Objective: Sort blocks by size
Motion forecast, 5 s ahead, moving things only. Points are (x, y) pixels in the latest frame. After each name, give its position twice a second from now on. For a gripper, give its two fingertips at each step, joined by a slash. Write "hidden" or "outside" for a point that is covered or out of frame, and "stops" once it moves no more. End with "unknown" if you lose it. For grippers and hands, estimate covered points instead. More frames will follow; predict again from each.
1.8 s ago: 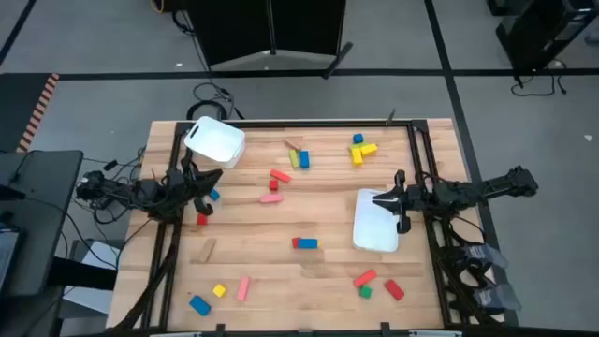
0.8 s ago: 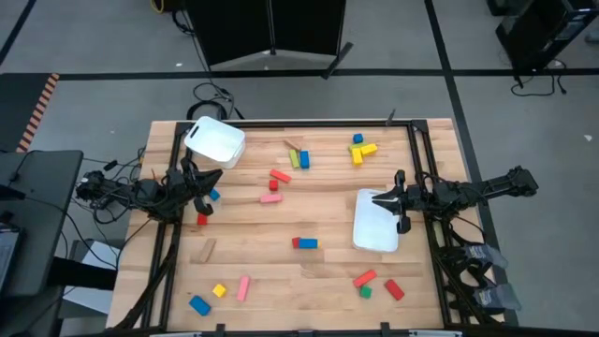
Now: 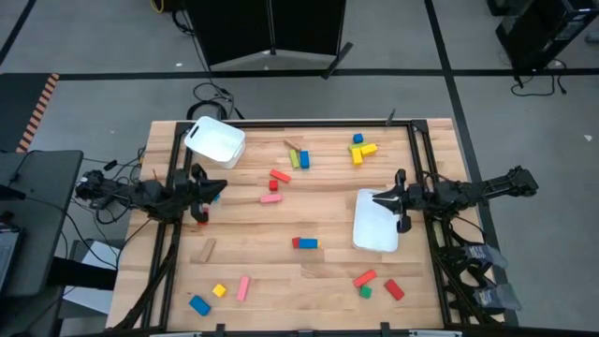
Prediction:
small blue cube: (213, 195) hidden hidden hidden (213, 195) (213, 195) (213, 195) (251, 200) (313, 210) (363, 220) (365, 230)
robot's left gripper: (227, 183)/(228, 185) (226, 173)/(230, 179) (204, 187)/(217, 198) (206, 182)/(219, 194) (208, 187)/(220, 197) (210, 190)/(221, 200) (213, 194)/(220, 200) (243, 186)/(248, 191) (322, 200)/(325, 207) (370, 216)/(372, 224) (372, 212)/(376, 231)
robot's right gripper: (373, 199)/(373, 195) (381, 189)/(381, 185) (386, 183)/(386, 180) (389, 181)/(389, 177) (389, 181)/(389, 177) (389, 181)/(389, 177) (389, 180)/(389, 177) (389, 180)/(389, 177) (394, 174)/(394, 171) stops

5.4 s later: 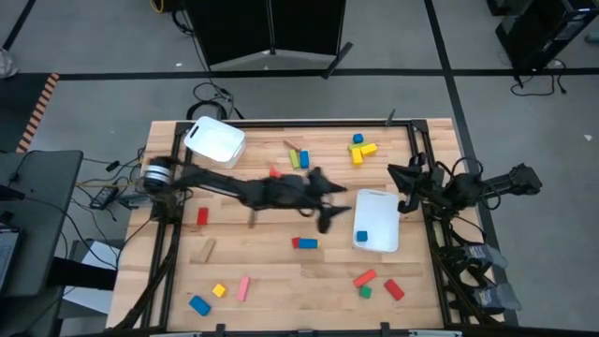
blue rectangular block: (304, 159) hidden hidden hidden (304, 159) (304, 159) hidden (241, 146) (227, 131) (205, 145) (203, 148)
robot's left gripper: (344, 190)/(348, 207) (277, 175)/(281, 187) (257, 170)/(259, 182) (247, 175)/(248, 186) (247, 178)/(248, 190) (247, 178)/(248, 190) (242, 176)/(242, 188) (234, 168)/(233, 180) stops
robot's right gripper: (387, 168)/(388, 165) (352, 163)/(354, 159) (308, 157)/(311, 154) (298, 163)/(310, 155) (299, 163)/(313, 156) (304, 165)/(313, 160) (295, 161)/(301, 157) (238, 151)/(243, 145) (226, 127)/(232, 121) (221, 135)/(230, 124) (221, 134)/(226, 124)

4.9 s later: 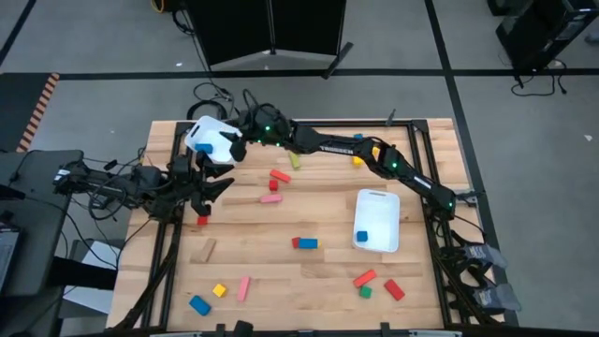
robot's left gripper: (234, 167)/(234, 179) (234, 169)/(233, 182) (241, 169)/(244, 180) (259, 173)/(266, 181) (277, 178)/(285, 186) (272, 172)/(284, 181) (267, 177)/(283, 186) (268, 180)/(283, 187) (271, 183)/(279, 187) (272, 184)/(279, 188) (284, 180)/(289, 186)
robot's right gripper: (221, 132)/(226, 122) (231, 144)/(235, 138) (295, 142)/(296, 140) (345, 159)/(347, 156) (347, 172)/(349, 169) (347, 169)/(349, 166) stops

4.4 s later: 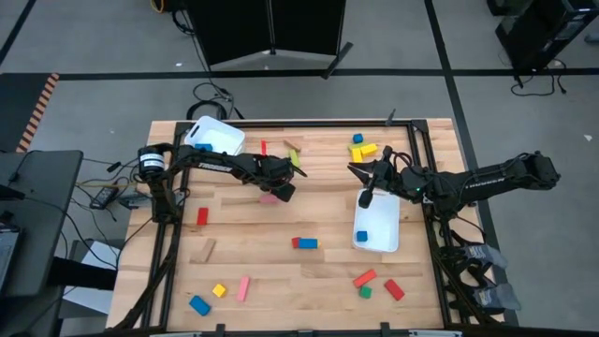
small red cube: hidden hidden hidden (310, 207) (338, 204) (369, 211) stops
robot's left gripper: (272, 184)/(278, 187) (280, 183)/(286, 188) (302, 197)/(300, 207) (312, 204)/(309, 214) (340, 199)/(341, 208) (370, 208)/(371, 216) (370, 203)/(373, 222) (323, 182)/(327, 195) (266, 160)/(271, 173) (244, 156)/(247, 169) (243, 158)/(247, 170)
robot's right gripper: (348, 167)/(349, 164) (348, 166)/(349, 163) (349, 165)/(350, 162) (349, 165)/(350, 162) (365, 154)/(366, 151) (371, 158)/(372, 155) (372, 157)/(373, 154) (358, 154)/(359, 151) (306, 160)/(309, 154) (280, 176)/(283, 166) (279, 181)/(283, 170)

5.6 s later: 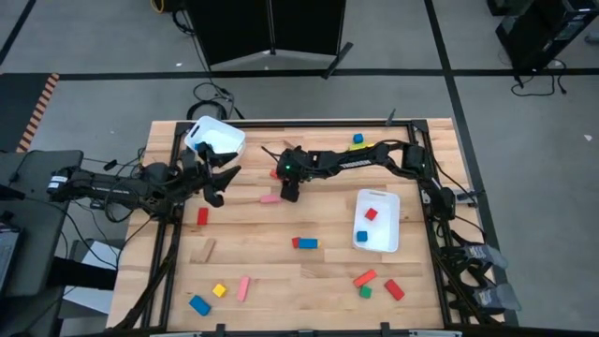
long red-orange block: (280, 176) (268, 173) (235, 160) (225, 154) stops
robot's left gripper: (237, 154)/(240, 167) (224, 148)/(226, 160) (218, 147)/(218, 160) (218, 148)/(218, 161) (219, 148)/(219, 161) (220, 149)/(221, 162) (234, 155)/(237, 167) (263, 170)/(267, 181) (284, 177)/(289, 189) (305, 207)/(306, 222) (309, 229)/(307, 247)
robot's right gripper: (282, 183)/(285, 173) (280, 183)/(282, 177) (237, 166)/(239, 160) (223, 147)/(226, 142) (225, 144)/(231, 134) (227, 134)/(231, 126) (297, 142)/(301, 134) (349, 153)/(354, 144) (364, 158)/(369, 149) stops

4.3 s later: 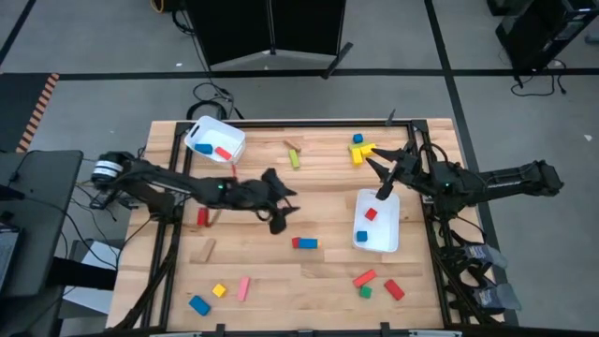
blue rectangular block: (308, 243) (308, 243) (308, 243) (308, 243) (308, 243) (308, 243) (311, 243) (307, 214) (276, 159) (249, 120) hidden
robot's left gripper: (298, 195)/(301, 209) (309, 222)/(307, 240) (308, 234)/(306, 252) (308, 235)/(306, 253) (309, 236)/(308, 253) (309, 239)/(308, 251) (310, 240)/(310, 249) (310, 213)/(311, 222) (274, 152)/(280, 158) (241, 122)/(248, 125) (220, 134)/(230, 136)

